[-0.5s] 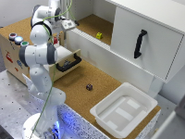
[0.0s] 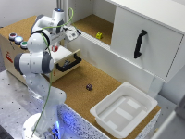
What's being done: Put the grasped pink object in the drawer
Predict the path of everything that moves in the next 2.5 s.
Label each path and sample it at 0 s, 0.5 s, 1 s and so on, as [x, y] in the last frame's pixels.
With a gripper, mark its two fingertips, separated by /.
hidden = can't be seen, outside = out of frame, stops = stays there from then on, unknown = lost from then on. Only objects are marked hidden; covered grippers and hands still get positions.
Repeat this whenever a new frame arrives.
pinkish-red block: [55, 48] [56, 52] [57, 55] [58, 56] stops
gripper: [58, 45]/[55, 46] [58, 48]/[56, 50] [60, 52]/[57, 53] [61, 51]/[58, 53] [63, 47]/[56, 52] [63, 40]/[55, 45]

